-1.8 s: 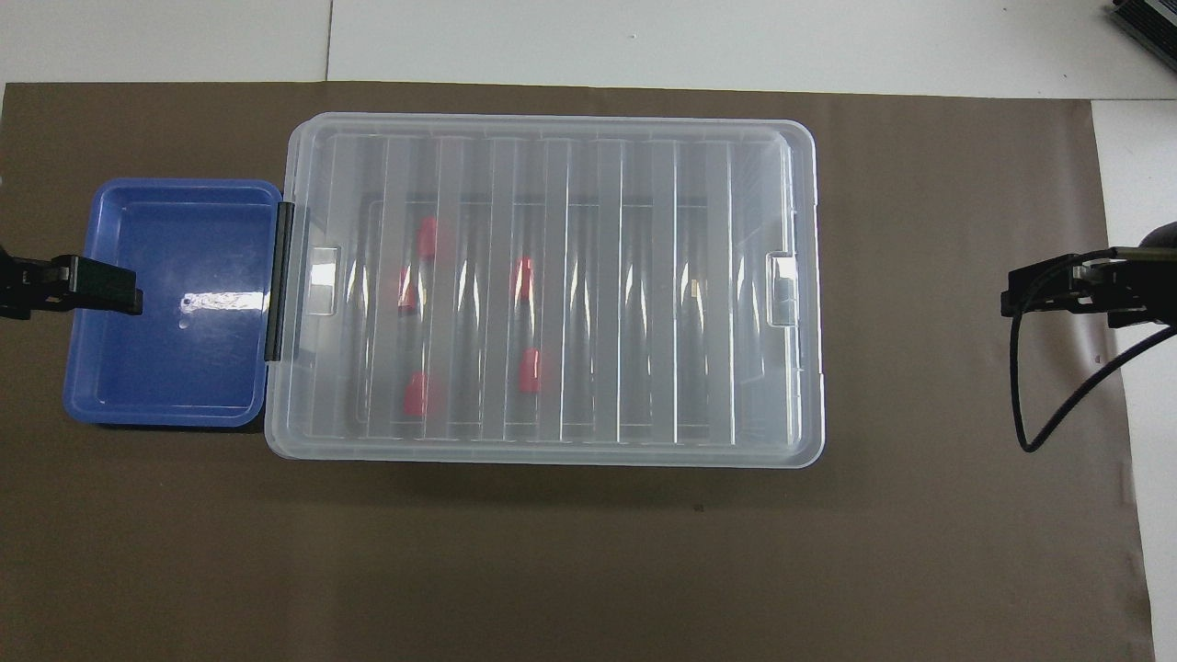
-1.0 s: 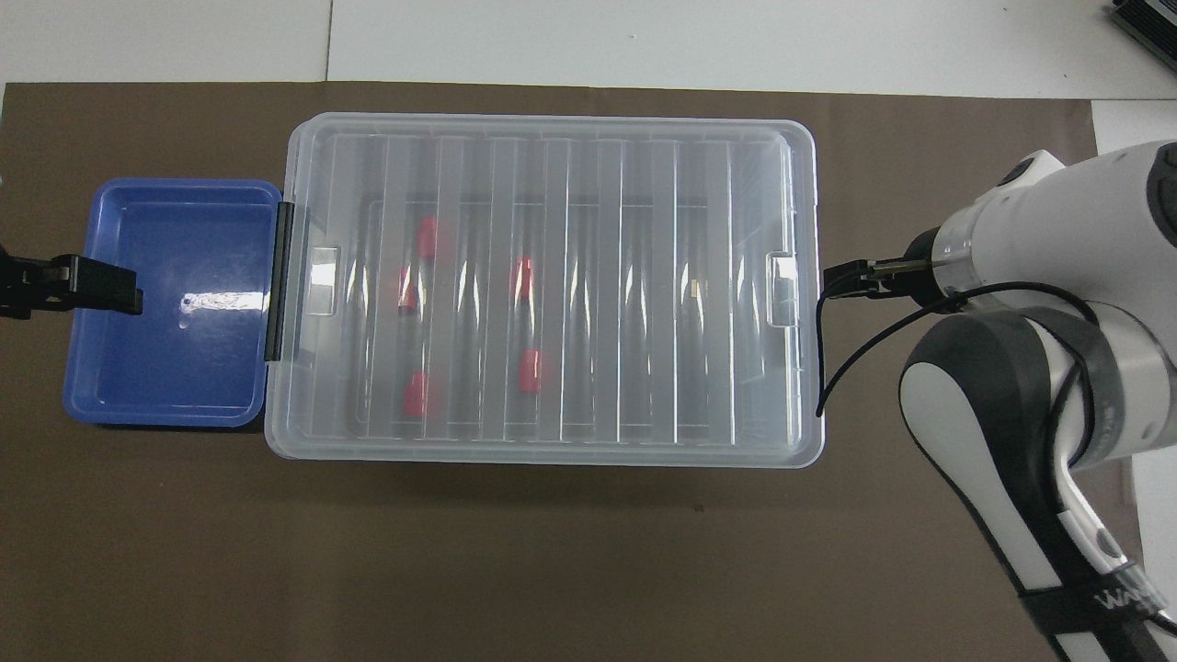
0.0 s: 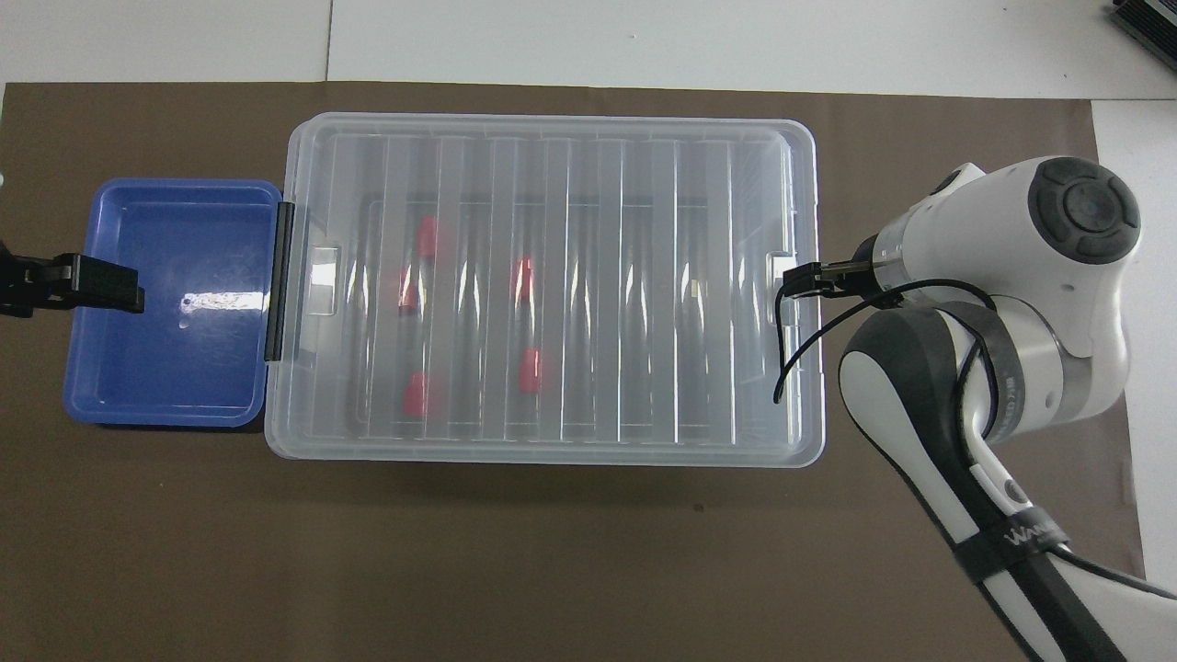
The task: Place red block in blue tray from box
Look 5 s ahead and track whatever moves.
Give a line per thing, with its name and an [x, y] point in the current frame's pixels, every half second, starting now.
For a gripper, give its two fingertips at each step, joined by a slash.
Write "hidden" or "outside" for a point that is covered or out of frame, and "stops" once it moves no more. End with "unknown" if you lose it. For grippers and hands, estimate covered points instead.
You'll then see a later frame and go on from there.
clear plastic lid: [548, 289] [577, 287] [607, 287] [625, 287] [641, 287] [667, 288] [688, 289] [707, 291] [726, 292] [739, 292] [741, 292]
robot's left gripper: [130, 298]/[25, 304] [131, 297]/[25, 303] [146, 288]/[42, 296] [150, 276]/[47, 289] [198, 249]/[104, 283] [215, 242]/[126, 280] [289, 249]/[204, 284] [343, 252]/[260, 279] [376, 248]/[295, 271] [389, 241]/[313, 263] [408, 258]/[339, 277]
robot's right gripper: [872, 285]/[798, 287] [897, 283]/[824, 280] [930, 286]/[856, 280] [948, 285]/[873, 278] [968, 284]/[891, 278] [990, 284]/[912, 280] [1013, 288]/[933, 286] [1031, 293]/[952, 290] [1052, 298]/[971, 294] [1067, 302]/[985, 298] [1077, 302]/[993, 299]

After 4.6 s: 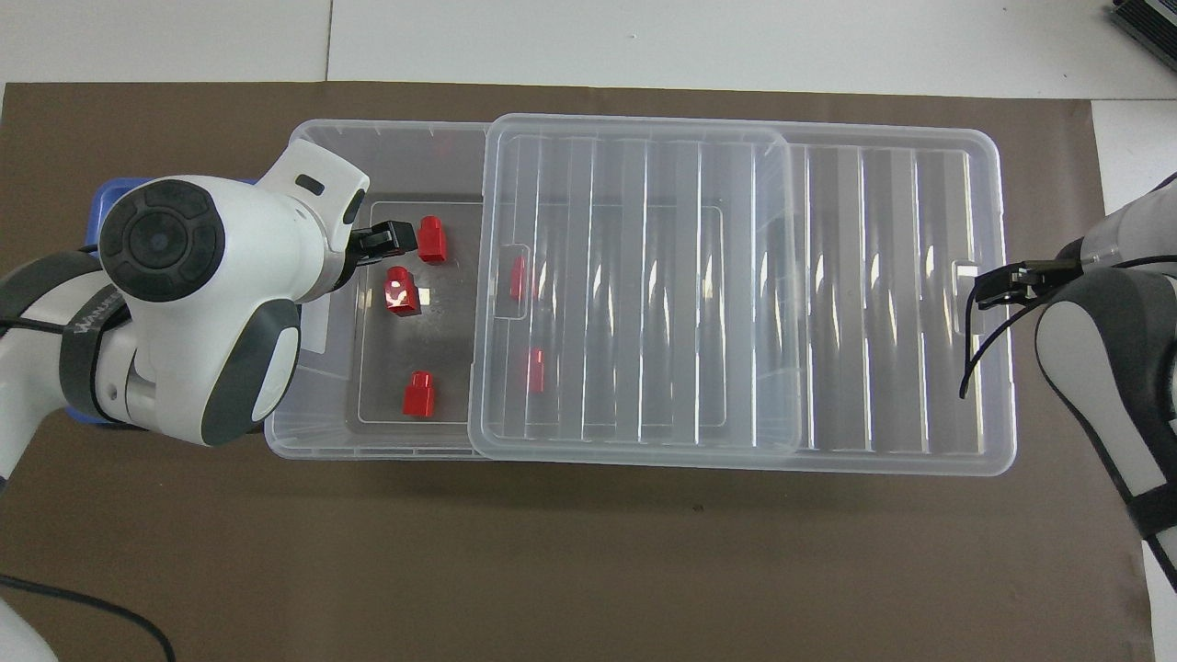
red block: [401, 291] [401, 291] [401, 291] [401, 291] [399, 288] [393, 280] [374, 270] [305, 290] [128, 310] [78, 301] [118, 303]
robot's left gripper: [392, 242]/[318, 263] [412, 257]/[344, 276] [422, 265]/[357, 278] [429, 275]/[367, 286] [419, 279]/[383, 285] [405, 262]/[381, 268] [381, 249]/[355, 257] [350, 270]/[320, 281] [140, 298]/[101, 298] [98, 286]/[64, 284] [134, 291]/[105, 290]
robot's right gripper: [1067, 302]/[985, 299] [1086, 299]/[1000, 296] [1131, 304]/[1037, 296] outside/[1082, 319] outside/[1078, 320] [1169, 328]/[1066, 320] [1157, 331]/[1054, 324] [1156, 329]/[1053, 323] outside/[1082, 306] [1095, 273]/[1084, 273] [1033, 266]/[1033, 266]

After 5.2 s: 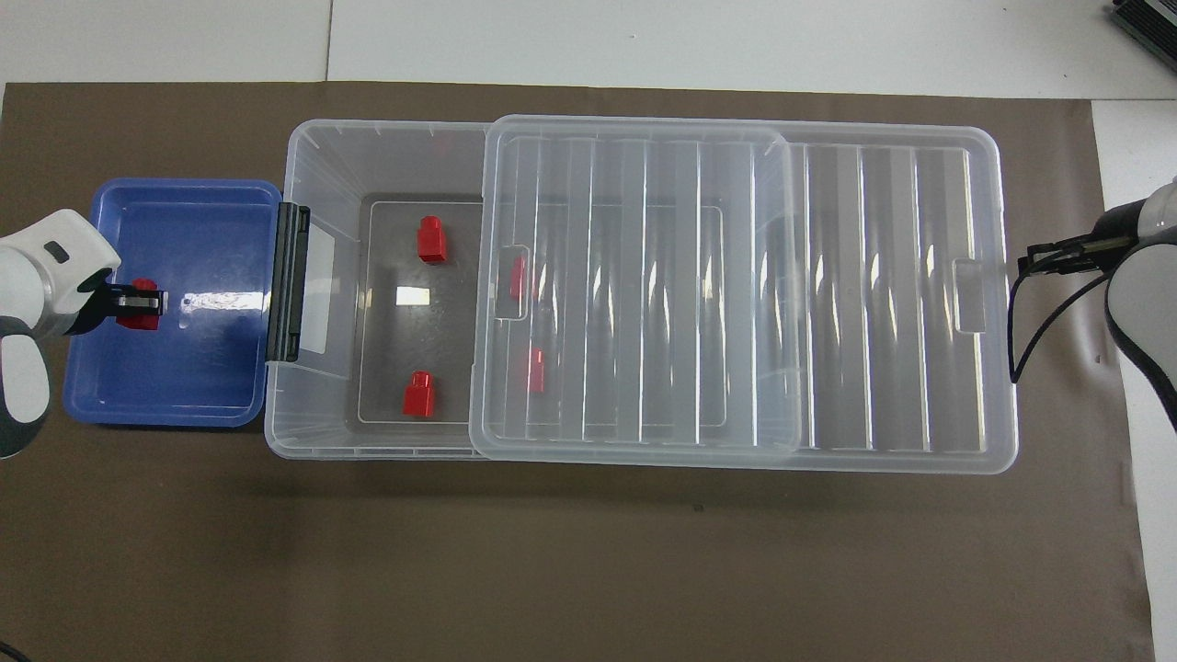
clear plastic lid: [741, 292] [720, 291] [678, 289] [625, 289] [595, 289] [582, 289] [576, 289] [571, 289] [570, 289] [564, 289] [554, 289]
red block: [138, 305] [166, 309] [177, 311] stops
robot's left gripper: [155, 299]/[127, 298] [179, 306]/[153, 306] [189, 303]/[164, 302] [195, 304]/[153, 303] [171, 282]/[97, 279] [63, 305]/outside [65, 349]/outside [121, 353]/[19, 342] [131, 339]/[29, 334] stops
robot's right gripper: [1025, 265]/[1024, 265] [995, 260]/[994, 260] [939, 253]/[938, 253] [885, 251]/[885, 251] [862, 253]/[862, 253] [847, 257]/[847, 257] [844, 258]/[844, 258] [838, 260]/[837, 260] [833, 265]/[832, 265] [827, 264]/[826, 264] [822, 265]/[821, 265]

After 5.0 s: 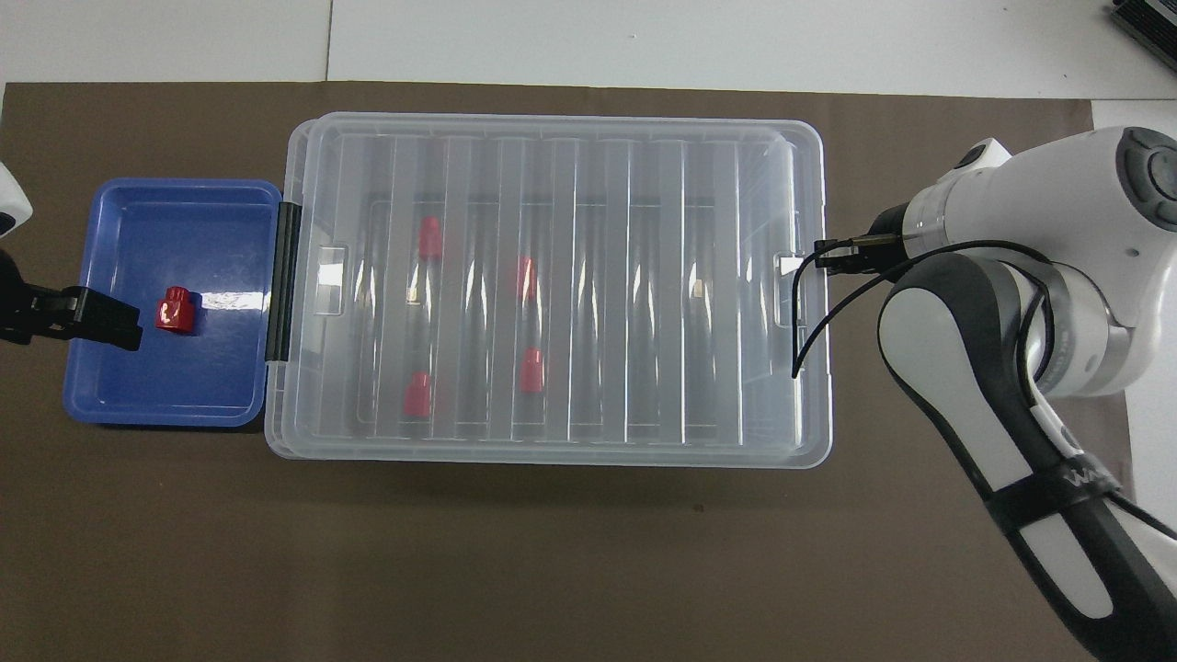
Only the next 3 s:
robot's right gripper: [822, 265]/[821, 265] [877, 257]/[854, 258] [1030, 270]/[941, 265] [1099, 310]/[1001, 302] [1118, 323]/[1018, 317] [1134, 329]/[1031, 324] [1135, 325]/[1031, 323]

